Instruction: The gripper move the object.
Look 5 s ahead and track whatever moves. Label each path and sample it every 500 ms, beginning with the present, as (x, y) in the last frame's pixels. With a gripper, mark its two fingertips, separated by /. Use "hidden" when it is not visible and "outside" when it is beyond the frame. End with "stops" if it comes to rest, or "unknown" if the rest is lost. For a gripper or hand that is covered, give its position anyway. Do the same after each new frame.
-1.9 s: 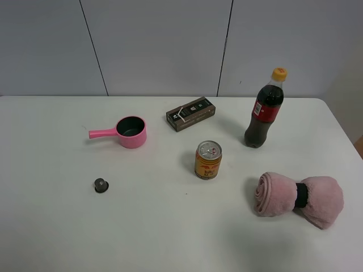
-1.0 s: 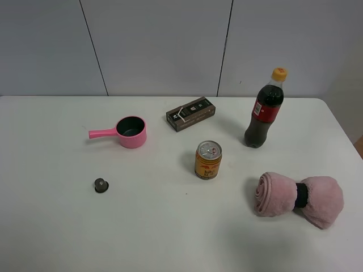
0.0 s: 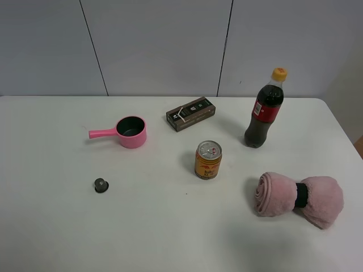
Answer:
dark brown coffee box: (191, 114) (191, 114) (191, 114) (191, 114) (191, 114) (191, 114) (191, 114) (191, 114) (191, 114) (188, 107) (180, 88)
black robot gripper: outside outside (103, 69)/(106, 62) (154, 88)/(158, 83) (173, 107)/(175, 102) (189, 113)/(185, 104) (194, 121)/(185, 107) (196, 122)/(184, 107) (194, 125)/(183, 111) (190, 115)/(181, 105) (185, 95)/(173, 85)

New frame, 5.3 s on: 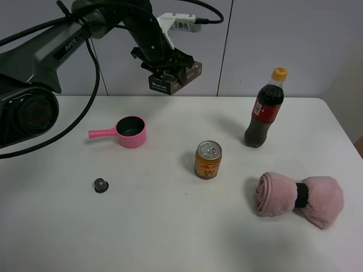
dark brown coffee box: (175, 77) (165, 45) (170, 71) (173, 105) (149, 142) (148, 151) (148, 161) (149, 169) stops
black robot gripper: (183, 84)/(168, 74) (176, 52)/(156, 45) (179, 79)/(161, 71) (181, 113)/(164, 104) (161, 149)/(137, 145) (162, 158)/(134, 156) (165, 165)/(132, 164) (168, 169)/(130, 168) (169, 141)/(135, 139) (119, 79)/(106, 77) (46, 48)/(40, 44)

